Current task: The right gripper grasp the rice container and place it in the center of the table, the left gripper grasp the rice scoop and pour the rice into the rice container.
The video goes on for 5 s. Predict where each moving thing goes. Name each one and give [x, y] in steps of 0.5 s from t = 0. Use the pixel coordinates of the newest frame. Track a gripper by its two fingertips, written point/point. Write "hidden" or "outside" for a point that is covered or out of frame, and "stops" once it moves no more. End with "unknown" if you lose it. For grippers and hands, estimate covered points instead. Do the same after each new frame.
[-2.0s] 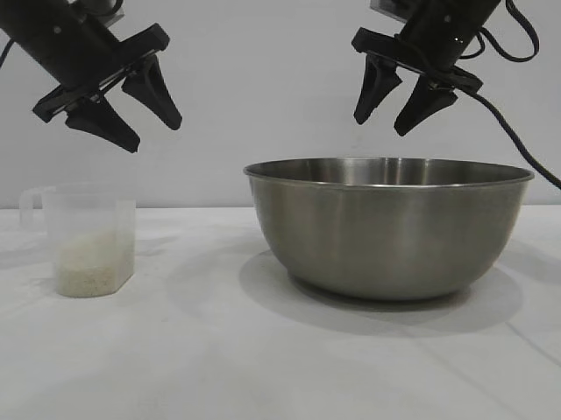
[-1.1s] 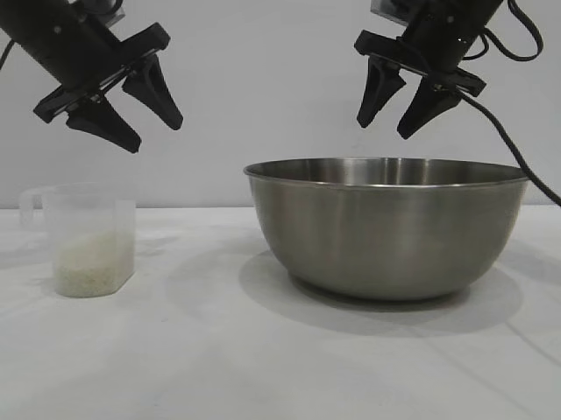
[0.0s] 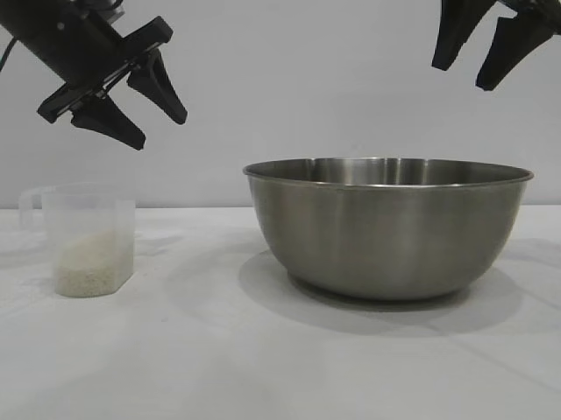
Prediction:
stainless steel bowl: [388, 227] [388, 227] [388, 227] [388, 227] [386, 226] [371, 222] [319, 233] [309, 235] stops
right gripper: [440, 68]/[485, 88] [440, 74]/[491, 92] [431, 86]/[490, 104] [477, 165]/[540, 176] [479, 208]/[520, 216] [475, 204]/[489, 207] [432, 212]/[442, 215] [373, 185]/[449, 197] outside outside outside

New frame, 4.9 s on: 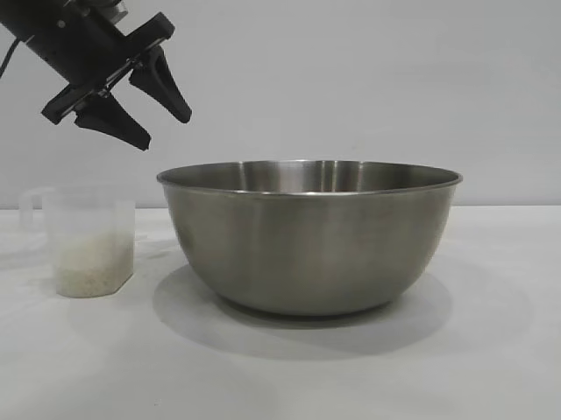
left gripper: [187, 119]/[146, 147] [188, 119]/[146, 147] [188, 119]/[147, 147] [192, 116]/[152, 146] [151, 62]/[117, 107] outside outside outside outside outside outside

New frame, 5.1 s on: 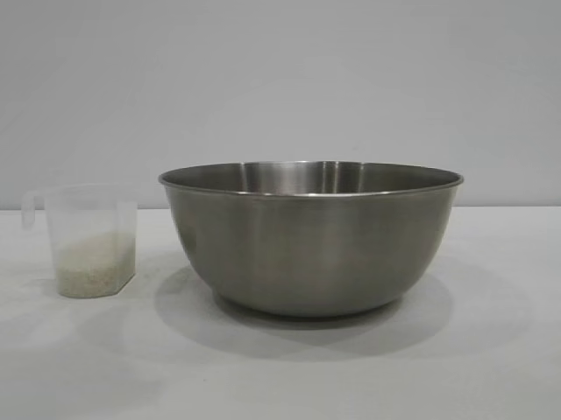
clear plastic measuring cup: [87, 238] [87, 238] [87, 238] [87, 238] [93, 238] [97, 238] [110, 236] [110, 224] [147, 92] [218, 30] [284, 59]
left gripper: outside outside [0, 173]/[1, 214] [6, 180]/[27, 223] [34, 193]/[49, 225] [56, 195]/[66, 221] [80, 194]/[85, 216] [85, 186]/[91, 196] [119, 76]/[128, 66] [201, 0]/[207, 0] [295, 0]/[296, 10]

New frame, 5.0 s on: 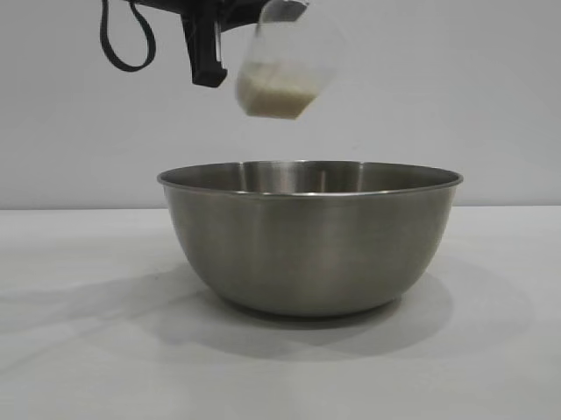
clear plastic measuring cup: [289, 61] [291, 66] [287, 69] [282, 69] [283, 46] [294, 30] [296, 25] [290, 16] [233, 45] [177, 74] [134, 141]
left gripper: [302, 0]/[303, 10] [315, 5]/[313, 15] [316, 11]/[312, 23] [319, 9]/[313, 21] [324, 0]/[321, 0] [331, 0]/[328, 0] [333, 0]/[330, 0] [326, 3]/[323, 3] [264, 27]/[259, 29] [202, 51]/[195, 55] [155, 115]/[147, 119]

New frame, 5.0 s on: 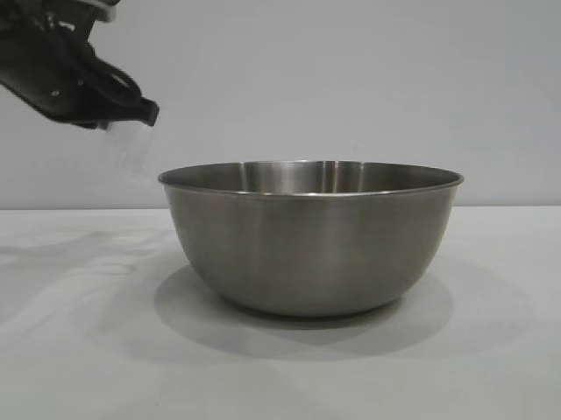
clear plastic measuring cup: [134, 137] [128, 177] [99, 189] [94, 208] [94, 217] [94, 226] stops
left gripper: [156, 113]/[147, 116] [147, 145]/[137, 148] [107, 158]/[99, 162] [84, 177]/[81, 184] [50, 189]/[59, 206] [17, 201]/[37, 228] [3, 150]/[29, 187] [1, 69]/[28, 103] [0, 0]/[27, 33] outside outside

